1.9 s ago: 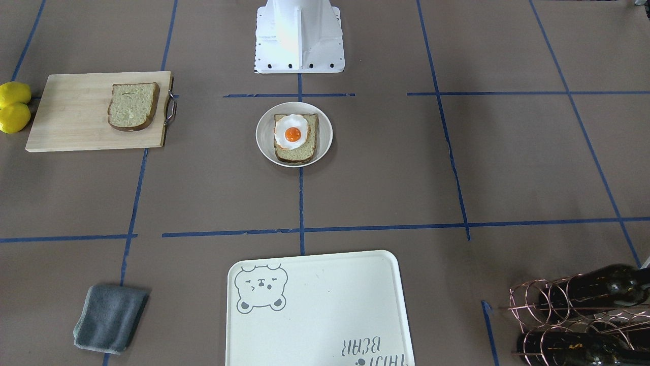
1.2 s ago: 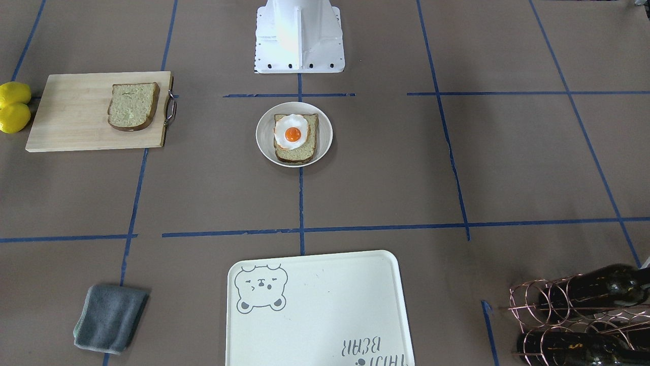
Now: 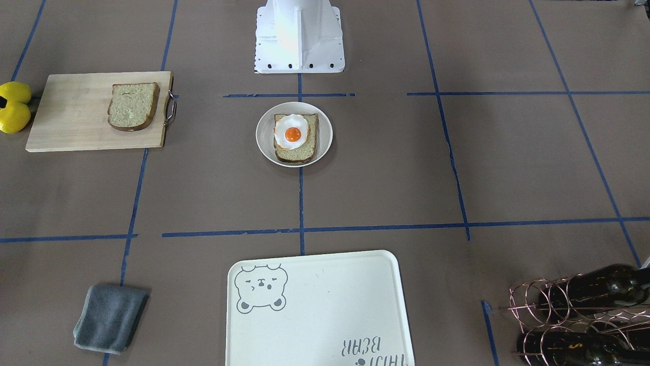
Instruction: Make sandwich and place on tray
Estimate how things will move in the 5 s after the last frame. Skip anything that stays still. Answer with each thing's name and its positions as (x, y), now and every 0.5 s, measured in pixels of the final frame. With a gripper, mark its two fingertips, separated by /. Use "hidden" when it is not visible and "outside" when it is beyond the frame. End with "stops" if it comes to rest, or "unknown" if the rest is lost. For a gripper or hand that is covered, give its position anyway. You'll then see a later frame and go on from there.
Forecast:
top bread slice: (133, 106) (133, 106) (133, 106) (133, 106) (135, 104) (138, 100) (164, 98) (212, 98) (245, 107) (278, 117) (299, 125)
robot's right gripper: (4, 105)/outside (87, 109)/(56, 114) (131, 106)/(103, 108) (127, 106)/(104, 108) (117, 107)/(112, 107) (116, 104)/(114, 104) (132, 91)/(130, 91) (201, 95)/(200, 96) (275, 103)/(273, 103) (283, 117)/(282, 118) (281, 124)/(280, 124)

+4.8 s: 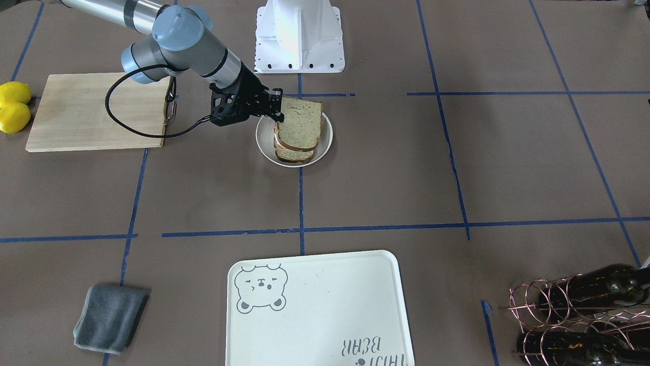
robot's left gripper: outside/(649, 106) outside/(649, 106) outside/(629, 113) (543, 138)/(514, 122) (431, 132)/(404, 121) (368, 127)/(342, 122) (344, 122)/(322, 119) (338, 126)/(320, 123) (335, 129)/(320, 127) (330, 133)/(318, 131) (325, 135)/(322, 135)
robot's right gripper: (282, 122)/(281, 122) (280, 125)/(278, 125) (286, 124)/(267, 127) (238, 128)/(209, 131) (129, 133)/(100, 136) (87, 132)/(56, 137) (84, 133)/(52, 137) stops

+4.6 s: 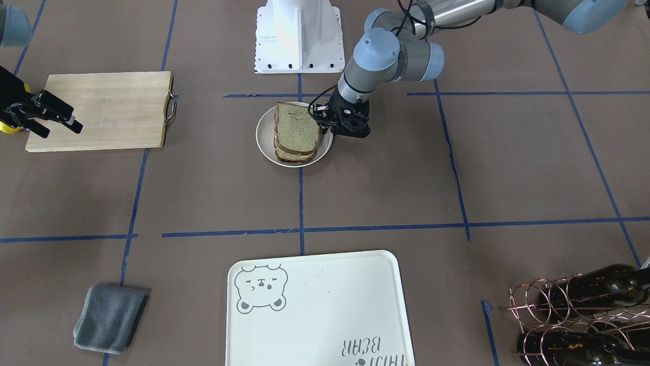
top bread slice: (298, 128) (299, 138) (300, 148) (302, 157) (303, 213) (305, 269) (313, 290) (321, 311) (323, 320) (321, 320) (318, 319)
round white plate: (294, 134) (295, 144) (296, 154) (298, 163) (300, 217) (302, 272) (309, 292) (316, 312) (318, 321) stops
bottom bread slice: (296, 138) (297, 148) (298, 158) (300, 167) (301, 222) (303, 277) (310, 297) (318, 316) (320, 325) stops
robot's left gripper: (330, 133)/(318, 131) (325, 136)/(322, 135) (326, 144)/(324, 144) (332, 156)/(331, 156) (333, 204)/(331, 204) (337, 256)/(335, 257) (345, 285)/(343, 286) (349, 297)/(348, 298) (347, 296)/(345, 297) (342, 291)/(338, 294) (355, 281)/(341, 289)

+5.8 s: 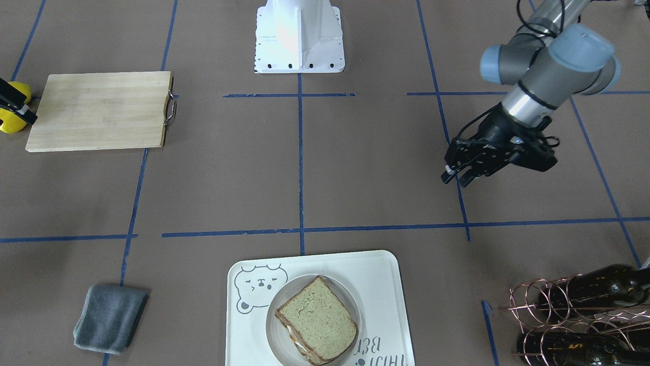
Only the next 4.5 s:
robot's left gripper: (457, 187)/(441, 183) (592, 156)/(569, 148) outside outside outside outside outside outside outside outside
robot's right gripper: (34, 122)/(1, 125) outside outside outside outside outside outside stops

